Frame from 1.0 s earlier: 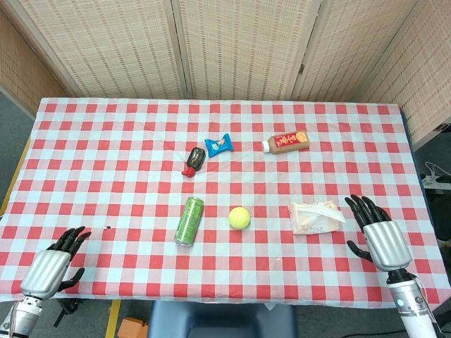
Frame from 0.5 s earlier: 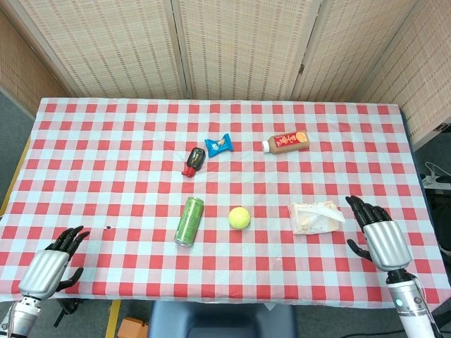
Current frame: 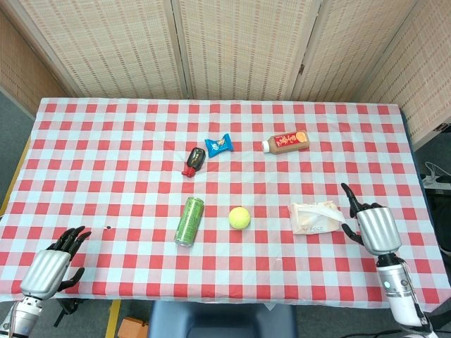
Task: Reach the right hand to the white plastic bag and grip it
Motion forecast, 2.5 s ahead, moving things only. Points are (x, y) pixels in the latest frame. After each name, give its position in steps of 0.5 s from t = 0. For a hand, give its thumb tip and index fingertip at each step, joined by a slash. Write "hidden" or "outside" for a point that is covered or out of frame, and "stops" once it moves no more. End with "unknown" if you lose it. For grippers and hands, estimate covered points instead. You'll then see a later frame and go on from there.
white paper tissue: (319, 211) (319, 211) (319, 211) (320, 211) (321, 211) (341, 181)
right robot hand: (344, 225)/(342, 184) (335, 227)/(330, 194) (335, 223)/(332, 202) (337, 220)/(335, 206) (339, 218)/(336, 202) (357, 184)/(356, 166)

